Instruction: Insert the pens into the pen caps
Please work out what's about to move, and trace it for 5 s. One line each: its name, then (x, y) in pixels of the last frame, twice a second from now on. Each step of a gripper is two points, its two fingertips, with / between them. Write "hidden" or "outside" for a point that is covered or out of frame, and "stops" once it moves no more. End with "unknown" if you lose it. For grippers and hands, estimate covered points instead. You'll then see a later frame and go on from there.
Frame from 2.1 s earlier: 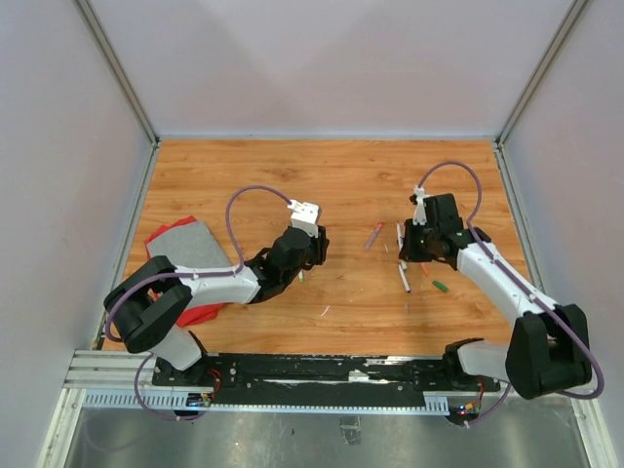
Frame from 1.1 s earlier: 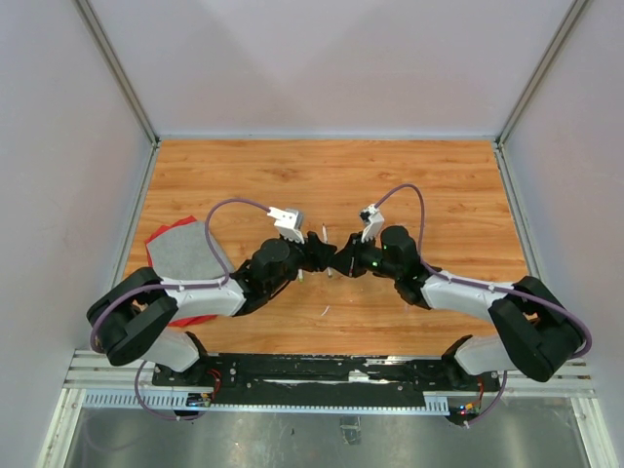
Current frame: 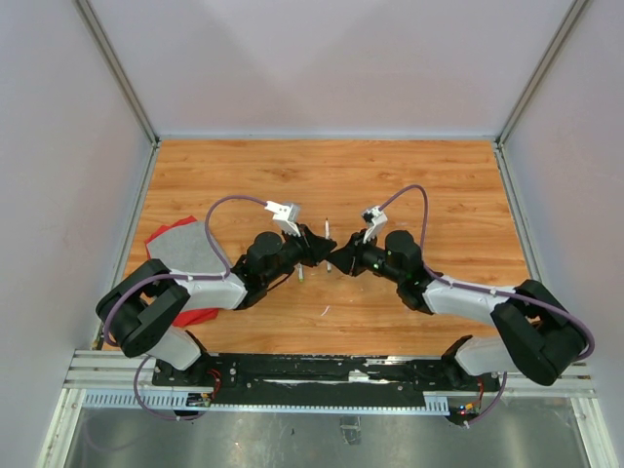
robot's right gripper: (326, 255)/(329, 253) (327, 264)/(336, 258) (327, 265)/(329, 263) (324, 266)/(329, 263) (325, 264)/(327, 262) (327, 261)/(330, 259) (338, 261)/(353, 254) (368, 257)/(393, 252) (411, 256)/(441, 266) (433, 270)/(462, 286) (433, 278)/(458, 293)

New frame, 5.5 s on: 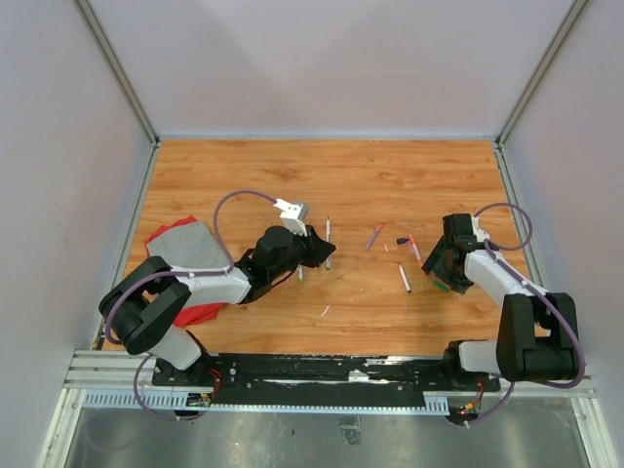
white pen: (328, 243) (328, 243) (328, 243) (327, 242) (326, 242) (317, 238) stops
green pen cap: (441, 286) (441, 286) (441, 286) hidden hidden hidden hidden hidden (366, 292) stops
robot's left gripper: (332, 246)/(334, 246) (332, 246)/(334, 246) (332, 246)/(334, 246) (332, 246)/(334, 246) (330, 244)/(331, 244) (319, 239)/(321, 239) stops
robot's right gripper: (430, 273)/(452, 287) (431, 275)/(452, 289) (433, 280)/(449, 290) (434, 279)/(447, 286) (386, 264)/(398, 263) (357, 286)/(365, 276) (360, 299)/(367, 288) (351, 295)/(367, 274) (348, 272)/(377, 258) (364, 253)/(399, 253) (371, 251)/(406, 252)

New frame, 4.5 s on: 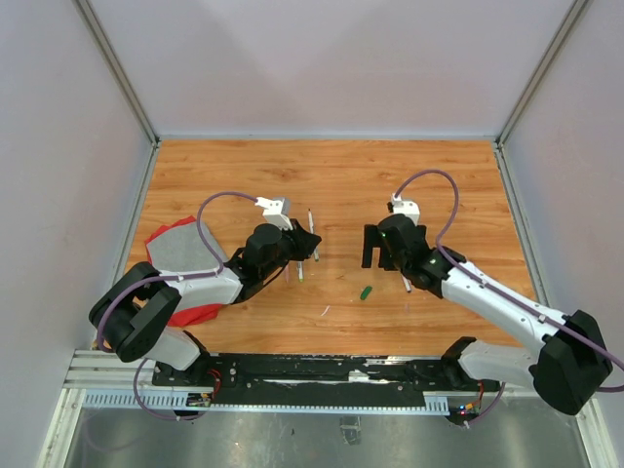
white pen: (314, 235) (314, 235) (315, 236) (316, 239) (316, 239) (316, 239) (316, 239) (316, 239) (317, 240) (319, 242) (326, 246)
green pen cap: (366, 292) (366, 292) (366, 292) (366, 292) (366, 292) (365, 291) (365, 290) (362, 278) (365, 259) (380, 246) (385, 238)
robot's left gripper: (317, 237)/(319, 237) (317, 237)/(319, 237) (318, 238)/(320, 238) (319, 241)/(321, 241) (319, 241)/(321, 241) (319, 241)/(321, 241) (319, 241)/(321, 241) (319, 241)/(320, 241) (319, 241)/(321, 241) (322, 244)/(324, 244) (331, 248)/(333, 248)
robot's right gripper: (365, 253)/(400, 253) (371, 251)/(406, 253) (367, 257)/(402, 260) (363, 276)/(394, 289) (361, 286)/(377, 294) (363, 290)/(372, 295) (364, 291)/(366, 291) (360, 276)/(361, 277) (364, 252)/(366, 252) (381, 244)/(382, 244) (390, 238)/(391, 239)

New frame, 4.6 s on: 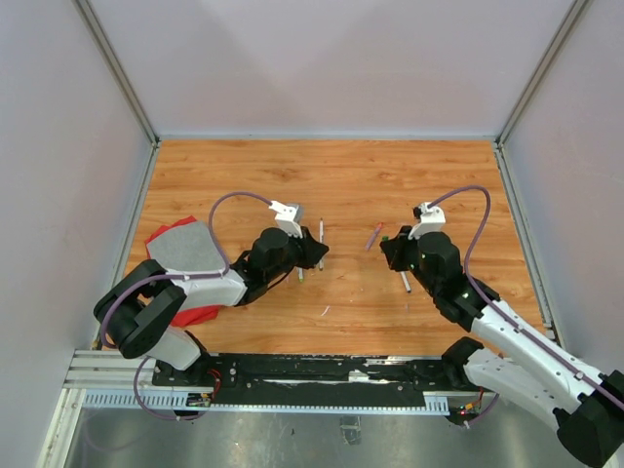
white pen: (322, 245) (328, 246) (334, 247) (341, 252) (346, 256) stops
green pen cap: (384, 243) (386, 236) (387, 229) (390, 218) (386, 210) (377, 209) (368, 212) (364, 216) (361, 220) (359, 222) (358, 227)
robot's left gripper: (325, 246)/(327, 247) (335, 248)/(336, 248) (338, 250)/(340, 251) (343, 252)/(345, 253) (350, 257)/(352, 259) stops
robot's right gripper: (385, 242)/(386, 242) (392, 234)/(393, 235) (389, 227)/(390, 227) (392, 217)/(393, 217) (388, 206)/(390, 206) (377, 207)/(378, 207) (367, 211)/(368, 211) (362, 216)/(363, 216) (360, 219)/(361, 218) (358, 222)/(358, 221) (358, 226)/(358, 225)

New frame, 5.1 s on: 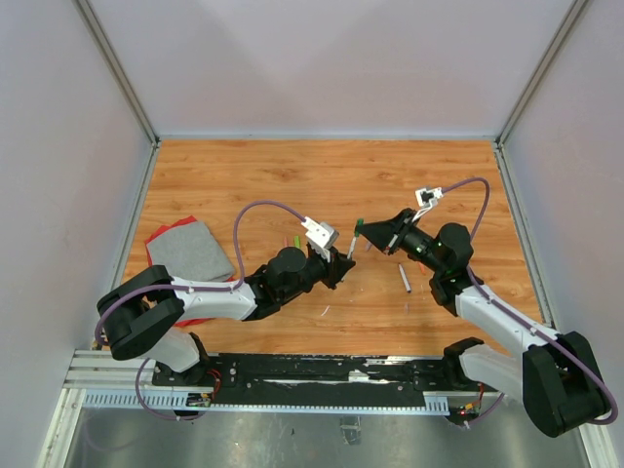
white pen: (348, 257) (346, 259) (346, 259) (346, 259) (346, 258) (345, 259) (343, 265) (340, 270) (335, 278) (332, 283) (329, 288)
green pen cap: (358, 227) (353, 237) (352, 239) (351, 240) (351, 239) (350, 241) (348, 246) (346, 251) hidden hidden hidden
robot's left gripper: (353, 260)/(355, 261) (350, 262)/(352, 264) (349, 264)/(350, 265) (349, 261)/(351, 262) (350, 260)/(352, 261) (350, 260)/(352, 261) (350, 260)/(352, 262) (344, 271)/(346, 272) (337, 281)/(339, 282) (335, 285)/(337, 286) (332, 290)/(333, 292)
robot's right gripper: (358, 227)/(358, 226) (352, 236)/(352, 236) (343, 256)/(347, 254) (356, 247)/(372, 241) (350, 234)/(365, 227) (344, 239)/(354, 233) (345, 236)/(348, 235) (340, 250)/(343, 249) (334, 262)/(337, 260) (333, 266)/(336, 265) (330, 272)/(332, 271)

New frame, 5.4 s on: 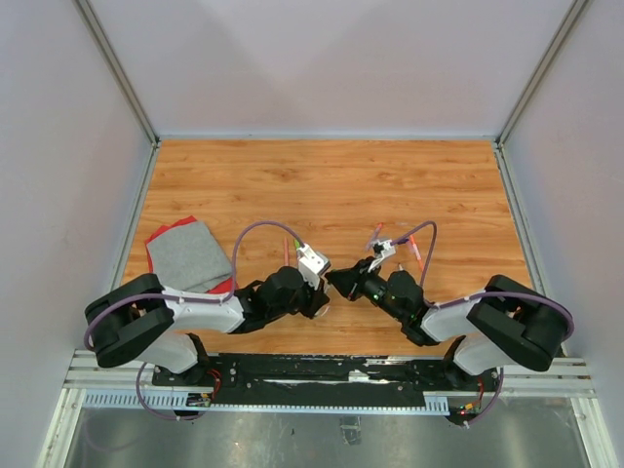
white pen: (327, 291) (330, 294) (337, 296) (339, 290) (338, 264) (330, 258) (330, 250) (316, 254) stops
green pen cap: hidden (336, 276) (344, 278) (345, 271) (340, 245) (331, 239) hidden hidden hidden hidden hidden
robot's left gripper: (327, 294)/(329, 295) (333, 293)/(334, 295) (343, 297)/(344, 299) (345, 293)/(346, 295) (344, 264)/(345, 266) (333, 259)/(335, 260) (332, 252)/(335, 252) (313, 254)/(315, 254) (309, 254)/(316, 253) (310, 256)/(313, 255) (309, 260)/(316, 258)
robot's right gripper: (325, 277)/(328, 275) (328, 276)/(330, 275) (337, 280)/(339, 279) (339, 275)/(342, 273) (344, 271)/(355, 262) (367, 260)/(395, 246) (389, 251)/(424, 246) (388, 268)/(422, 264) stops

